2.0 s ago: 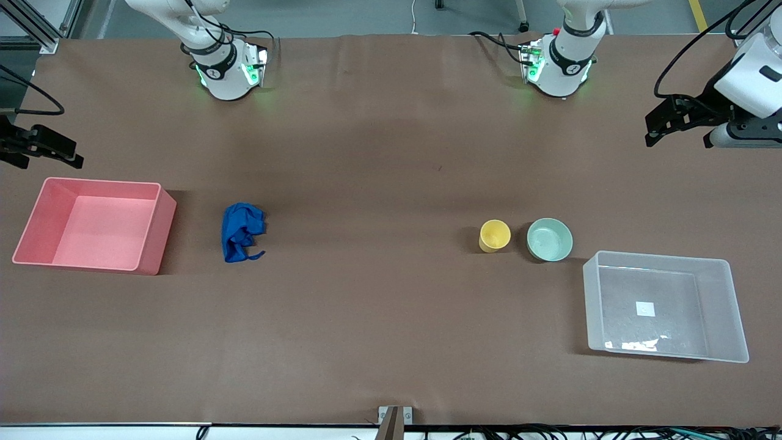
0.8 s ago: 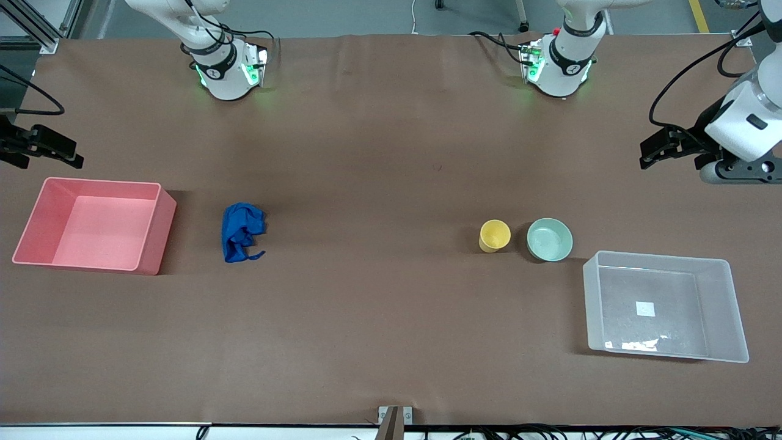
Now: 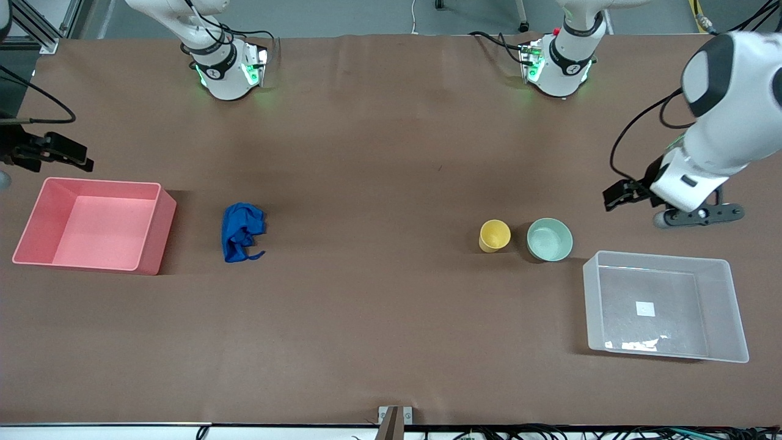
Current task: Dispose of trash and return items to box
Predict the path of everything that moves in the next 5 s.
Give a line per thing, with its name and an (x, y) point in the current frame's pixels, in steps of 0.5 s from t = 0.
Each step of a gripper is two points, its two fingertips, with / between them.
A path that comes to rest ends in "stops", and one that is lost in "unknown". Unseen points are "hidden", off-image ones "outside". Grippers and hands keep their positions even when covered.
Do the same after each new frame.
blue cloth: (242, 231) (242, 231) (242, 231) (242, 231) (242, 231) (241, 231) (231, 228) (188, 221) (132, 222) (129, 230) (126, 238)
pale green bowl: (550, 240) (550, 240) (550, 240) (550, 240) (553, 241) (587, 258) (621, 276) (647, 291) (633, 292) (630, 293) (626, 293)
robot's left gripper: (607, 208)/(649, 204) (580, 226)/(616, 221) (562, 231)/(591, 227) (558, 237)/(578, 234) (564, 238)/(567, 238) (591, 248)/(592, 247) (647, 277)/(648, 277) (671, 296)/(672, 296) (651, 295)/(653, 295) (645, 299)/(658, 300) (649, 296)/(688, 296)
robot's right gripper: (42, 168)/(90, 167) (89, 196)/(130, 195) (147, 217)/(184, 214) (196, 227)/(229, 223) (214, 234)/(244, 230) (229, 233)/(245, 231) (234, 229)/(236, 229) (178, 220)/(181, 220) (109, 220)/(112, 220) (94, 228)/(97, 228) (103, 230)/(113, 230)

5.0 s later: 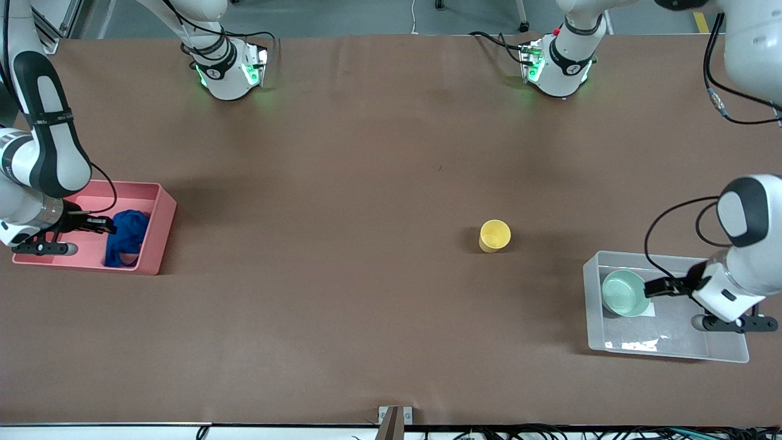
yellow cup: (494, 236) (494, 236) (494, 236) (494, 236) (499, 237) (547, 251) (594, 265) (641, 273) (641, 281) (634, 284) (633, 285)
robot's left gripper: (648, 295)/(687, 295) (582, 259)/(620, 255) (517, 237)/(549, 228) (496, 230)/(518, 222) (499, 230)/(506, 227) (518, 240)/(519, 240) (605, 262)/(606, 261) (661, 272)/(662, 272) (656, 282)/(657, 282) (644, 283)/(648, 283) (657, 291)/(687, 290)
robot's right gripper: (103, 230)/(114, 230) (72, 232)/(105, 232) (46, 219)/(86, 218) (36, 175)/(83, 171) (50, 147)/(98, 144) (65, 146)/(113, 143) (43, 137)/(95, 134) stops

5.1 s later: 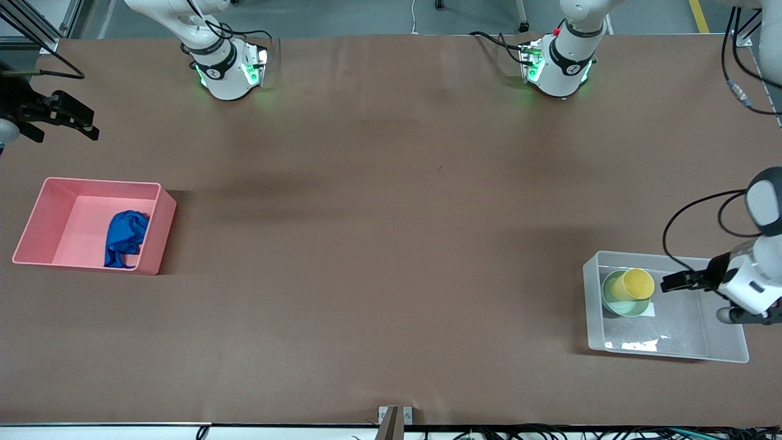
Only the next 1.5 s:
robot's left gripper: (665, 288)/(703, 287) (690, 244)/(742, 245) (681, 198)/(736, 201) (668, 167)/(722, 169)

